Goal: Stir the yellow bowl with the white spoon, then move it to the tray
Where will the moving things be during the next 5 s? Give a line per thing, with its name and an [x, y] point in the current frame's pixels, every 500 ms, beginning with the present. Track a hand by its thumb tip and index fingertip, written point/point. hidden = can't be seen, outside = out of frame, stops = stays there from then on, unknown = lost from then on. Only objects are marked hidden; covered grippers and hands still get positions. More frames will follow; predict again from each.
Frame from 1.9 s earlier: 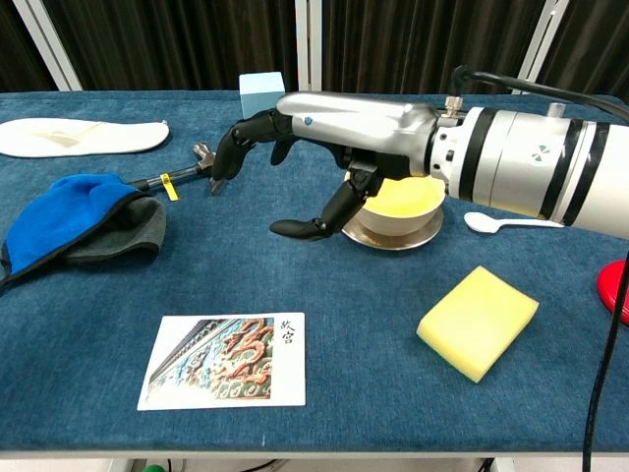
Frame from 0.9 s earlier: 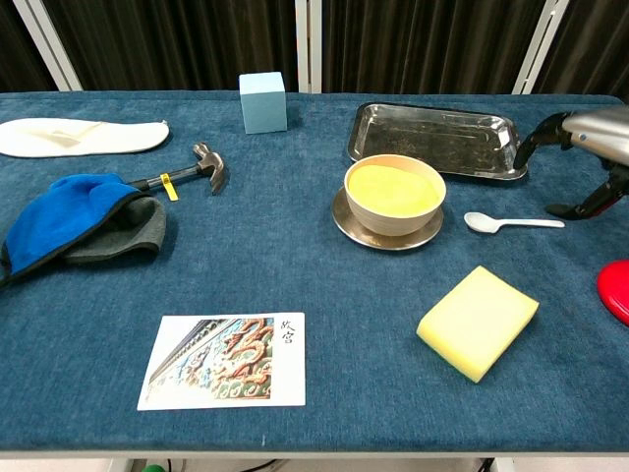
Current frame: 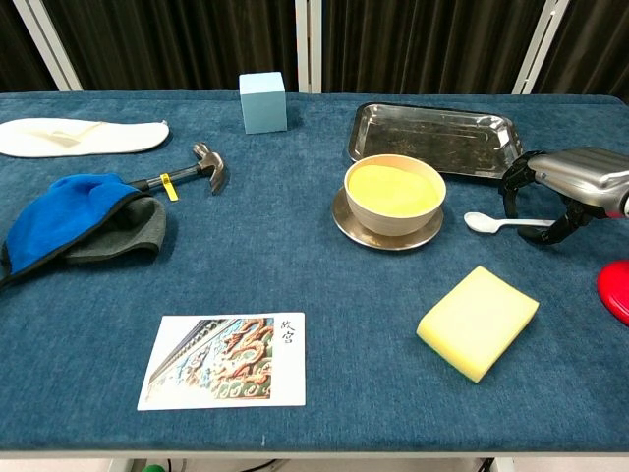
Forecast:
white plastic spoon: [508, 223] [520, 168] [437, 156] [407, 173] [405, 178] [405, 178] [405, 178] [405, 178] [403, 161] [413, 145] [406, 150]
silver and black robot hand: [519, 231]/[512, 217] [535, 172]/[524, 161] [452, 156]/[440, 146] [426, 171]/[385, 141] [437, 164]/[409, 141] [430, 171]/[411, 157] [429, 173]/[411, 162] [424, 172]/[412, 164] [423, 158]/[412, 149] [434, 126]/[423, 119] [421, 117]/[408, 112]

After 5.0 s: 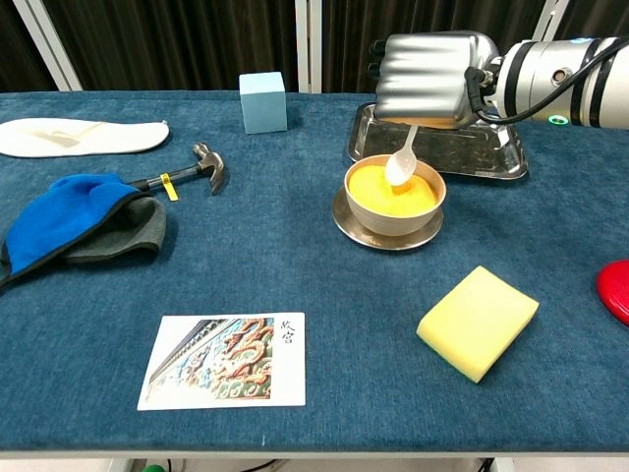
white plastic spoon: [406, 150] [393, 159] [399, 162] [406, 152] [407, 133] [398, 139] [391, 155] [387, 159] [399, 141] [406, 130] [394, 125]
silver and black robot hand: [421, 117]/[408, 112] [404, 139]/[391, 134] [419, 142]/[407, 134] [432, 132]/[419, 124] [427, 116]/[413, 109] [407, 123]/[394, 117] [400, 138]/[387, 131] [402, 141]/[388, 133] [424, 118]/[411, 111] [421, 108]/[408, 102] [402, 106]/[388, 100]

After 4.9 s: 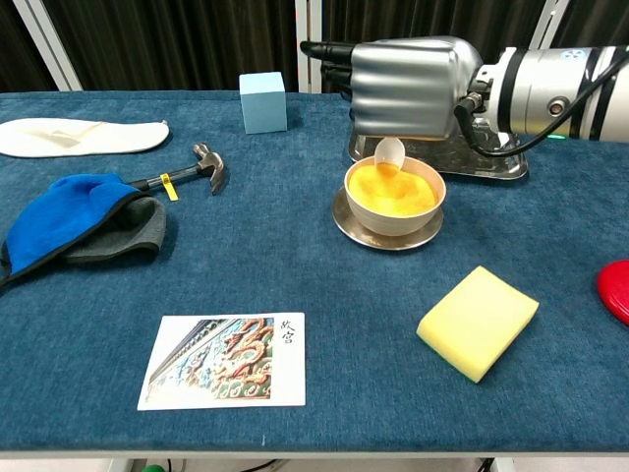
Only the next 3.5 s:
white plastic spoon: [392, 128] [399, 116] [393, 111] [393, 118] [409, 130] [451, 97] [435, 138] [434, 149]
silver and black robot hand: [401, 108]/[387, 102] [407, 97]/[393, 92] [402, 96]/[388, 92] [402, 102]/[389, 98] [427, 108]/[414, 102] [479, 92]/[469, 83] [465, 139]/[455, 128] [453, 148]/[432, 116]

